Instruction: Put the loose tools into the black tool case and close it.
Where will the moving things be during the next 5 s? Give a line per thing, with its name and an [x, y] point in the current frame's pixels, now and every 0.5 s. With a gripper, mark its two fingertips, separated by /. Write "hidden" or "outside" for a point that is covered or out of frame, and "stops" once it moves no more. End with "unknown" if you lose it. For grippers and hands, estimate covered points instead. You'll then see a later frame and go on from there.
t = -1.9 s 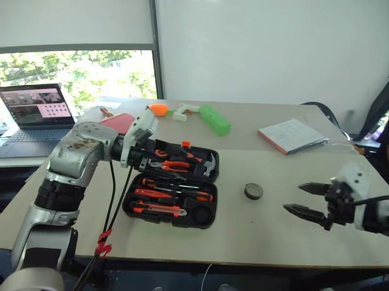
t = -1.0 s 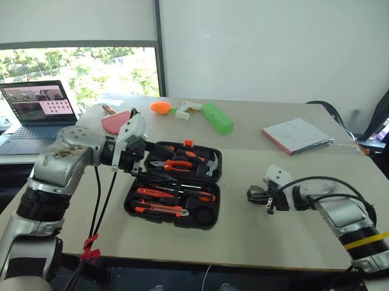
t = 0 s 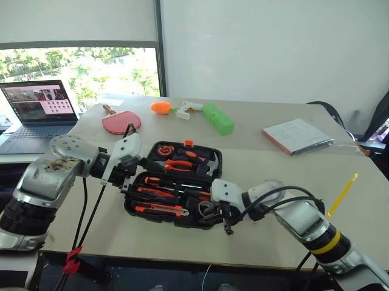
black tape roll: [207, 209] [205, 214] [205, 215] [207, 218] [215, 232] [220, 245] [214, 245] [213, 245] [213, 245] [213, 245] [215, 242]
black tool case: [175, 185] [175, 185] [175, 185] [176, 188] [180, 201] [183, 212] [179, 210] [178, 209] [178, 209] [178, 209] [180, 204]
left gripper: [166, 171]/[161, 198] [164, 169]/[161, 192] [134, 180]/[134, 183] [136, 186]/[135, 189] [135, 206]/[134, 210] [135, 219]/[134, 223] [126, 212]/[128, 217] [146, 187]/[145, 190] [151, 179]/[151, 182] [151, 177]/[150, 180] [149, 174]/[148, 177]
right gripper: [204, 213]/[198, 222] [211, 185]/[207, 201] [230, 195]/[229, 196] [225, 200]/[224, 202] [230, 214]/[230, 217] [234, 226]/[234, 230] [235, 221]/[232, 230] [231, 191]/[230, 194] [225, 186]/[225, 189] [222, 189]/[222, 192] [226, 186]/[225, 189]

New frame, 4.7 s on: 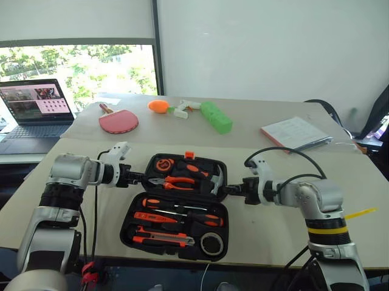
black tape roll: [213, 245] [216, 240] [220, 235] [222, 232] hidden hidden hidden hidden hidden hidden hidden
black tool case: [177, 208] [182, 202] [187, 195] [191, 190] [187, 204] [183, 217] [181, 222] [181, 222] [181, 222] [183, 218] [183, 218]
left gripper: [148, 176]/[147, 179] [149, 173]/[149, 176] [151, 169]/[151, 173] [152, 167]/[153, 170] [140, 176]/[146, 184] [127, 186]/[139, 197] [116, 191]/[127, 208] [137, 182]/[139, 191] [162, 178]/[161, 180] [153, 192]/[152, 195] [165, 198]/[162, 200]
right gripper: [222, 188]/[222, 191] [228, 184]/[227, 187] [233, 181]/[232, 184] [238, 179]/[237, 182] [239, 193]/[237, 202] [240, 207]/[237, 223] [243, 235]/[241, 256] [235, 265]/[235, 275] [219, 256]/[218, 261] [226, 231]/[226, 235] [221, 241]/[220, 243]

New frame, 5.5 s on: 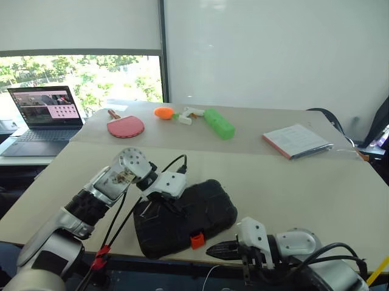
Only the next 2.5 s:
left gripper: [185, 212]/[182, 215] [187, 212]/[184, 215] [190, 209]/[187, 212] [190, 209]/[187, 212] [191, 208]/[188, 211] [189, 203]/[189, 210]
right gripper: [207, 250]/[206, 253] [198, 243]/[198, 246] [196, 245]/[195, 247] [197, 247]/[196, 249] [193, 246]/[192, 248] [205, 238]/[204, 244]

